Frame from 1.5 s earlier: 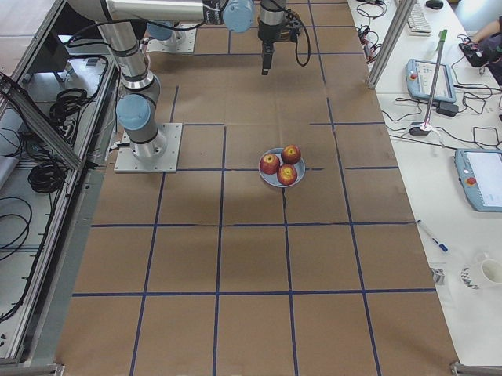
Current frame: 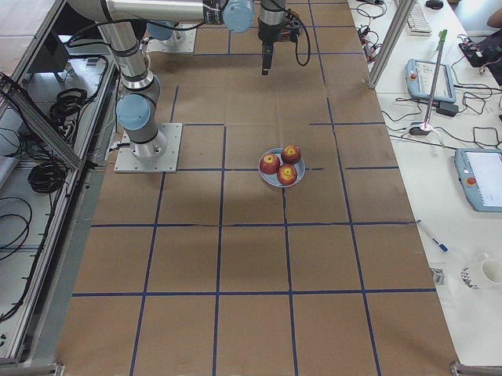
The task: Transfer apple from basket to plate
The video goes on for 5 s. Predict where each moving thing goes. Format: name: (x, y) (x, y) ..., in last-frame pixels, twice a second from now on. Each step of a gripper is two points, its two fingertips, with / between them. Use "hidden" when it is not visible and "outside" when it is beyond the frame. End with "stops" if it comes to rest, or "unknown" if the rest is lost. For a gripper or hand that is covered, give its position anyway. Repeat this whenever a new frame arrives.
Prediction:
robot's left gripper: outside outside outside outside/(266, 5) (280, 3)/(278, 12) (284, 12)/(281, 21) (283, 19)/(279, 27) (281, 23)/(277, 31) (281, 25)/(278, 31) (285, 16)/(283, 22) (284, 31)/(284, 38)

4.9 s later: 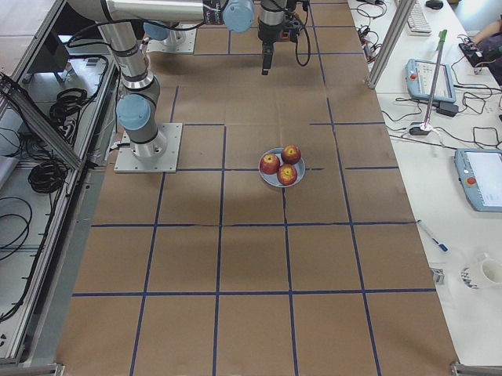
robot's left gripper: (284, 28)/(284, 35) (280, 62)/(282, 70) (277, 77)/(278, 85) (277, 77)/(278, 88) (281, 68)/(283, 80) (280, 23)/(280, 34) outside/(265, 5) outside/(254, 4) outside stops
robot's right gripper: (265, 59)/(265, 75) (265, 59)/(265, 75) (265, 59)/(265, 75) (265, 59)/(265, 75) (265, 59)/(265, 75) (265, 59)/(265, 75) (266, 59)/(266, 74) (273, 55)/(273, 69) (279, 45)/(277, 58) (282, 54)/(281, 66) (282, 68)/(281, 80)

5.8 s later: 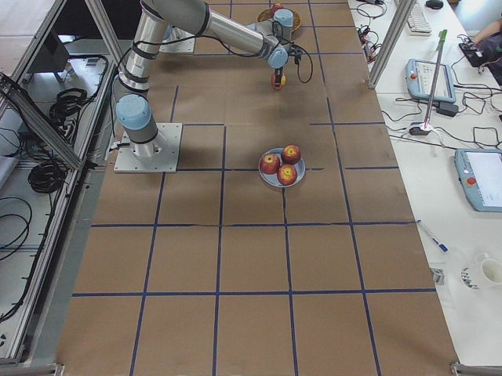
red-yellow apple: (278, 80) (285, 74) (291, 71) (291, 101) (291, 131) (290, 145) (287, 148) (285, 152) stops
robot's right gripper: (278, 78)/(277, 87) (284, 73)/(284, 80) (290, 69)/(291, 77) (293, 102)/(294, 113) (290, 134)/(292, 146) (289, 149)/(291, 160) (287, 152)/(289, 163) (287, 148)/(290, 164) (292, 129)/(296, 147) (283, 87)/(286, 104) (270, 61)/(272, 76)

